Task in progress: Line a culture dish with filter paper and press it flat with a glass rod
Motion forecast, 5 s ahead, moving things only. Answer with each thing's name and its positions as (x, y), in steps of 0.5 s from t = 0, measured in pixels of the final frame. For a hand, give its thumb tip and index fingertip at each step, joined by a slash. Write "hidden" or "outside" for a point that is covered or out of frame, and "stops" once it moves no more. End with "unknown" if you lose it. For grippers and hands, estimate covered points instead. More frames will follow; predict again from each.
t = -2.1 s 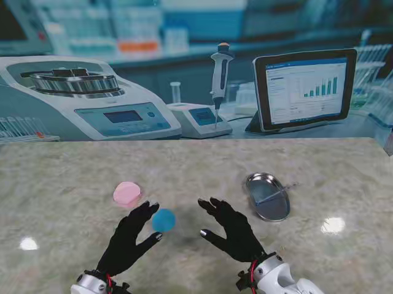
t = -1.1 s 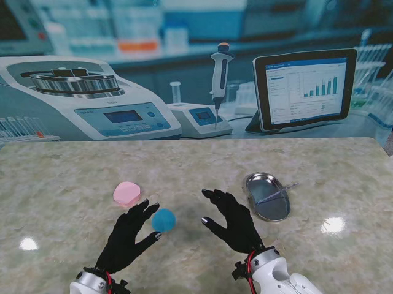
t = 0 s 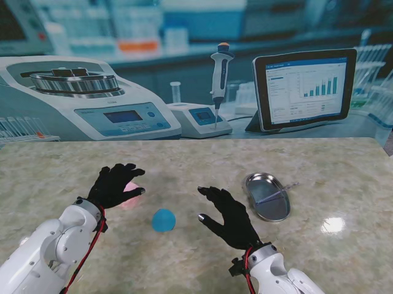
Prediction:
pink culture dish lid: (127, 193) (127, 193) (127, 193) (127, 193) (128, 193) (130, 193) (129, 192) (127, 191) (125, 191) (120, 202) (113, 221)
left hand: (144, 190)/(144, 172) (145, 194)/(145, 175) (143, 199)/(144, 179) (140, 202)/(142, 181) (135, 207)/(142, 185) (132, 206)/(142, 187) (133, 205)/(142, 187) (133, 203)/(141, 186) (131, 203)/(139, 185) (126, 215)/(135, 195) (119, 235)/(129, 215)

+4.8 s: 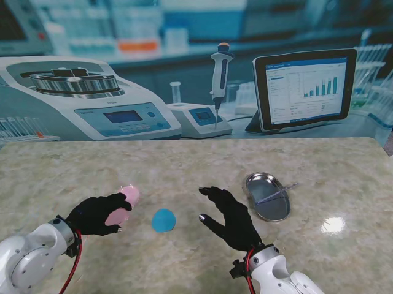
pink culture dish lid: (115, 215) (111, 233) (109, 238) stops
left hand: (120, 229)/(131, 209) (116, 246)/(127, 227) (115, 251)/(127, 232) (116, 253)/(128, 230) (127, 248)/(137, 221) (142, 243)/(149, 214) (154, 239)/(158, 210) (161, 238)/(161, 209) (162, 238)/(162, 208) stops

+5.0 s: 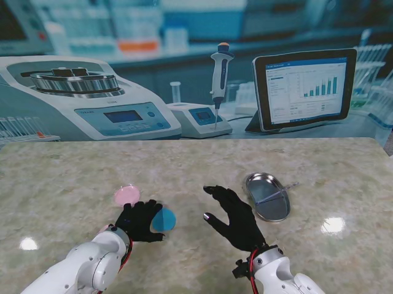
blue round filter paper: (163, 220) (163, 220) (164, 219) (163, 216) (164, 217) (157, 211) (150, 205) (138, 197) (127, 190) (127, 187) (128, 185)
left hand: (165, 237)/(162, 206) (166, 236)/(163, 206) (166, 233)/(164, 206) (163, 228)/(163, 208) (158, 222)/(166, 213) (153, 213)/(159, 207) (148, 205)/(152, 201) (138, 196)/(140, 194) (127, 189)/(129, 187) (125, 185)/(128, 182) (127, 182)/(129, 180)

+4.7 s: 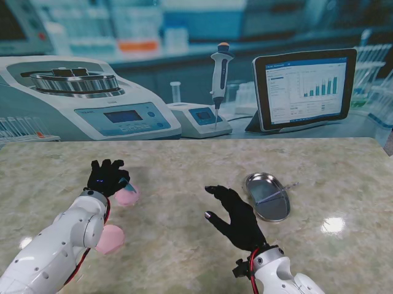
left hand: (126, 183)/(128, 181) (127, 182)/(130, 180) (129, 180)/(132, 178) (126, 185)/(130, 179) (123, 192)/(128, 178) (118, 196)/(125, 178) (117, 196)/(123, 178) (116, 195)/(120, 176) (127, 196)/(130, 175) (141, 205)/(144, 181) (150, 222)/(154, 196)
right hand: (205, 214)/(205, 187) (206, 213)/(206, 187) (207, 213)/(207, 187) (207, 213)/(207, 187) (206, 213)/(207, 186) (206, 213)/(207, 186) (206, 213)/(206, 186) (206, 213)/(206, 186) (207, 212)/(206, 186) (209, 211)/(206, 185) (221, 204)/(218, 180)

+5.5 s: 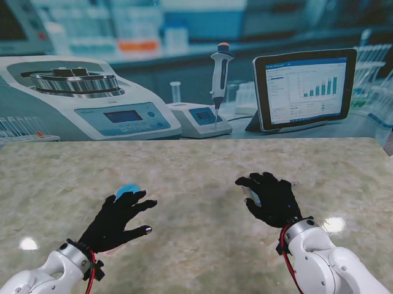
clear glass rod: (277, 194) (277, 194) (277, 194) (277, 194) (277, 194) (277, 195) (278, 197) (278, 197) (278, 194) (280, 189) (275, 183)
left hand: (152, 230)/(157, 202) (149, 226)/(155, 199) (148, 224)/(153, 197) (150, 223)/(155, 197) (151, 223)/(155, 196) (150, 223)/(154, 196) (149, 222)/(154, 196) (149, 221)/(152, 195) stops
right hand: (245, 200)/(235, 182) (269, 194)/(262, 178) (283, 193)/(277, 180) (284, 195)/(277, 183) (282, 195)/(275, 186) (281, 198)/(275, 189) (281, 198)/(277, 192) (281, 197)/(278, 192) (282, 195)/(279, 190) (284, 191)/(282, 186) (280, 185)/(277, 181)

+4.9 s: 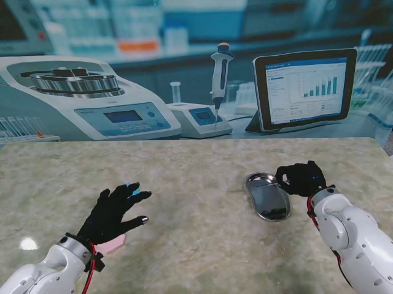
clear glass rod: (277, 183) (263, 182) (248, 187) (237, 193) (227, 199) (215, 207) (207, 210) (199, 210) (196, 209) (195, 209) (193, 208)
left hand: (148, 219)/(151, 193) (149, 218)/(152, 192) (149, 217)/(153, 192) (154, 216)/(160, 190) (155, 206)/(167, 190) (156, 202)/(174, 192) (160, 205)/(180, 199) (165, 211)/(187, 209) (169, 214)/(190, 219) (171, 217)/(190, 225) (173, 214)/(184, 228)
right hand: (282, 186)/(279, 181) (270, 184)/(267, 180) (256, 190)/(254, 186) (243, 197)/(243, 192) (233, 204)/(233, 197) (221, 211)/(222, 204) (213, 213)/(213, 206) (206, 213)/(205, 206) (202, 212)/(201, 205) (201, 211)/(200, 204) (199, 211)/(198, 203)

